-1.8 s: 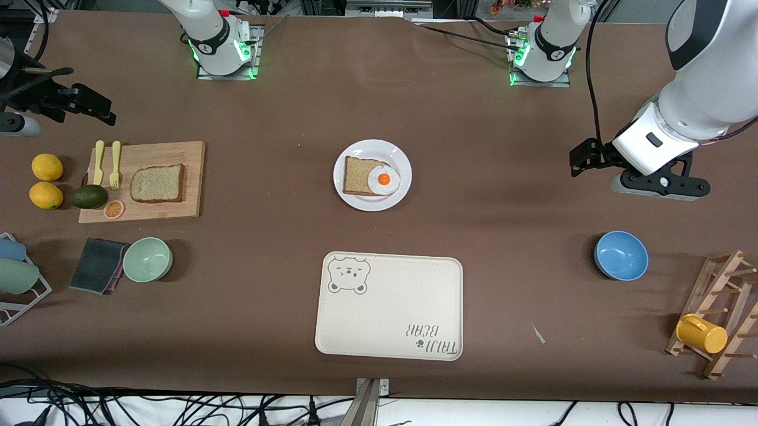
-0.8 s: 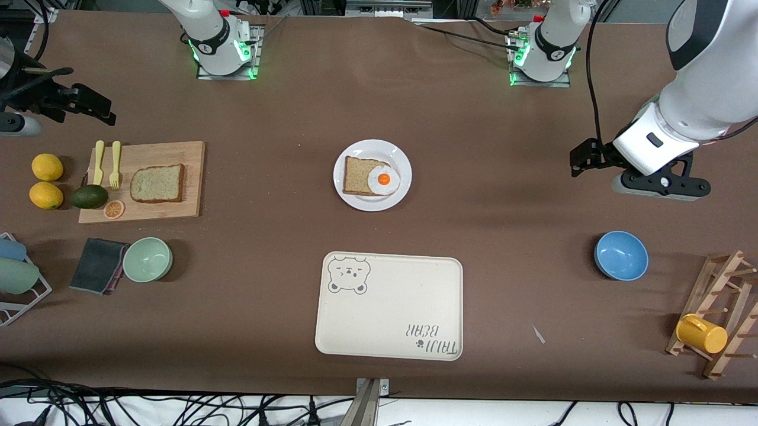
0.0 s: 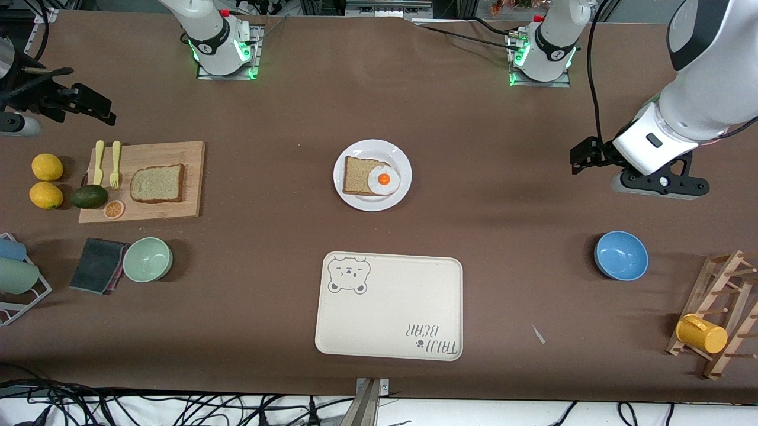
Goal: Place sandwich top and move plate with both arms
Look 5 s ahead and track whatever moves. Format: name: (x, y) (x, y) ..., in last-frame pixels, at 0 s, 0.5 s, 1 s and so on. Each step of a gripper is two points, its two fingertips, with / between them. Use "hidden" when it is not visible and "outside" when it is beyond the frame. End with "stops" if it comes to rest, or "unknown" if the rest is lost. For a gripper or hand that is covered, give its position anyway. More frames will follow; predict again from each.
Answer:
robot's left gripper: (575, 169)/(620, 175) (579, 170)/(625, 175) (580, 170)/(626, 175) (578, 170)/(624, 175) (578, 169)/(623, 174) (584, 172)/(629, 176) (594, 182)/(639, 185) (574, 177)/(619, 183) stops

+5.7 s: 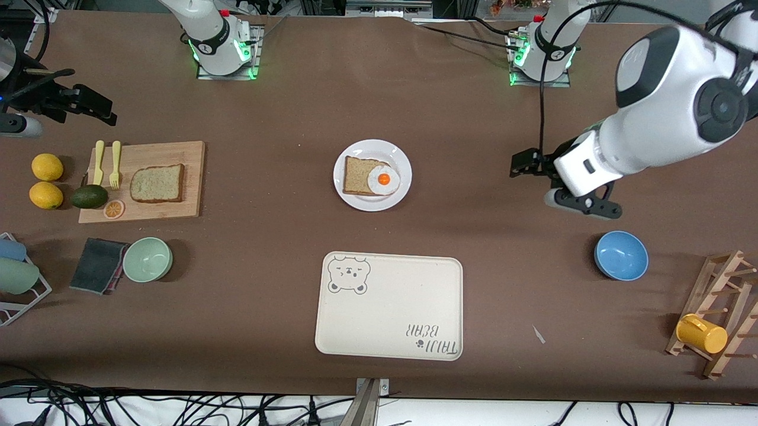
robot's left gripper: (511, 173)/(549, 184) (468, 189)/(502, 200) (475, 194)/(510, 205) (479, 191)/(513, 203) (482, 182)/(517, 196) (481, 182)/(516, 196) (487, 184)/(521, 198) (501, 188)/(535, 200) (505, 187)/(539, 199) stops
robot's right gripper: (67, 119)/(113, 121) (88, 133)/(132, 134) (107, 148)/(155, 148) (133, 164)/(176, 167) (147, 169)/(186, 173) (150, 171)/(185, 176) (158, 175)/(189, 178) (164, 176)/(190, 179) (167, 179)/(186, 181) (170, 182)/(180, 183) (173, 183)/(176, 184)

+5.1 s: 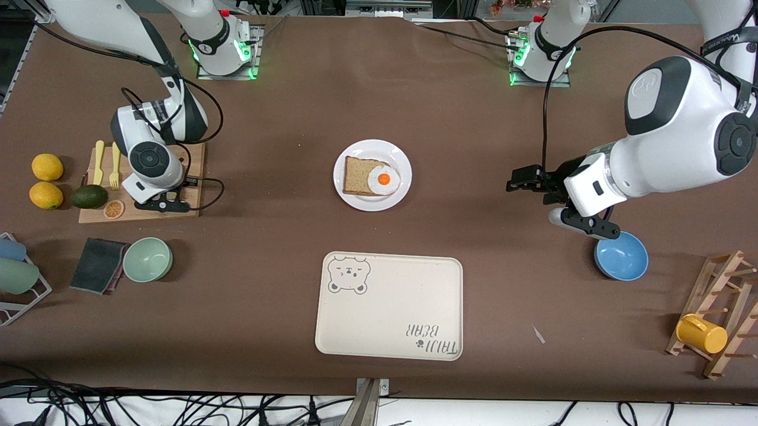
rounded bread slice: (158, 183) hidden hidden hidden (275, 151) (307, 157) (339, 163) (362, 167) (363, 167) (364, 168) (371, 168)
robot's left gripper: (509, 186)/(542, 199) (515, 187)/(549, 201) (515, 187)/(548, 200) (514, 186)/(547, 200) (514, 186)/(547, 200) (514, 186)/(547, 200) (513, 185)/(547, 199) (513, 183)/(546, 197) (513, 183)/(546, 197) (500, 176)/(533, 192) (480, 171)/(510, 187)
robot's right gripper: (173, 183)/(176, 184) (162, 183)/(165, 184) (169, 165)/(171, 165) (222, 152)/(225, 152) (301, 143)/(304, 144) (345, 156)/(347, 156) (373, 163)/(375, 163) (384, 161)/(386, 161) (379, 162)/(395, 163) (366, 169)/(398, 173) (343, 174)/(377, 177)

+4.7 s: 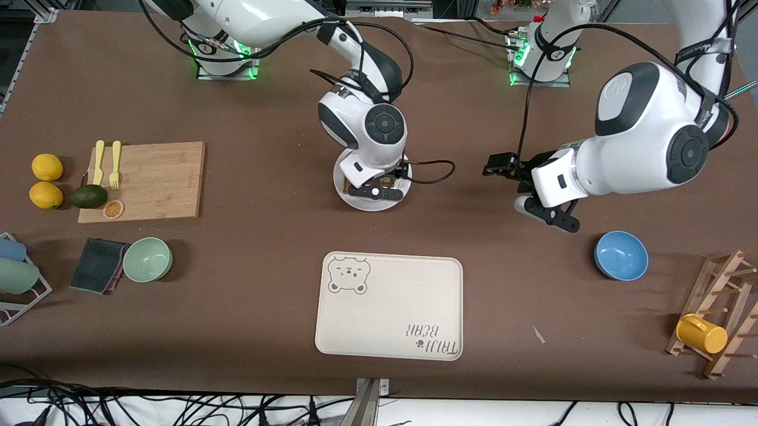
rounded bread slice: hidden (371, 168) (371, 168) (371, 168) (371, 168) (371, 168) (371, 168) (369, 168) (379, 179) (382, 195) (388, 226)
white plate: (372, 175) (372, 175) (372, 175) (372, 175) (372, 175) (372, 175) (372, 175) (371, 175) (383, 187) (385, 204) (392, 235)
square bread slice: (366, 176) (366, 176) (366, 176) (366, 176) (366, 176) (366, 176) (366, 176) (364, 177) (376, 189) (378, 208) (384, 241)
fried egg: (384, 180) (384, 180) (384, 180) (384, 180) (384, 180) (384, 180) (384, 180) (382, 180) (394, 190) (398, 207) (405, 237)
robot's left gripper: (485, 171)/(517, 187) (476, 171)/(506, 187) (431, 192)/(458, 205) (403, 195)/(428, 208) (401, 192)/(419, 206) (404, 192)/(412, 200) (401, 191)/(404, 195) (397, 190)/(398, 190) (411, 198)/(412, 199) (419, 214)/(419, 214) (430, 241)/(430, 242)
robot's right gripper: (359, 173)/(391, 178) (323, 174)/(359, 175) (270, 167)/(308, 167) (199, 152)/(240, 152) (120, 138)/(165, 137) (75, 129)/(122, 128) (69, 128)/(117, 127) (78, 130)/(124, 130) stops

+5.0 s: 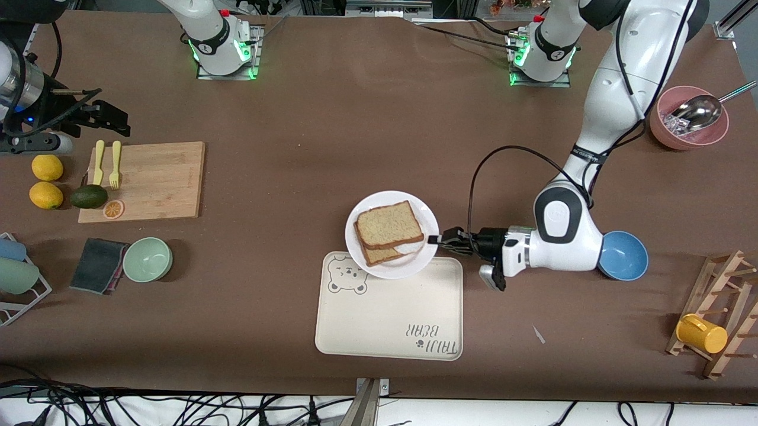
rounded bread slice: (388, 225) (384, 253) (379, 282) (378, 285) stops
white plate: (392, 234) (387, 262) (383, 290) stops
square bread slice: (384, 240) (379, 269) (374, 299) stops
fried egg: (405, 235) (401, 262) (397, 289) stops
robot's left gripper: (429, 240)/(429, 241) (433, 274)/(433, 275) (418, 285)/(419, 285) (412, 285)/(412, 285) (413, 286)/(414, 287) (412, 286)/(422, 289) (420, 284)/(436, 293) (431, 270)/(454, 284) (480, 240)/(513, 256) (516, 214)/(559, 225) (590, 178)/(640, 182)

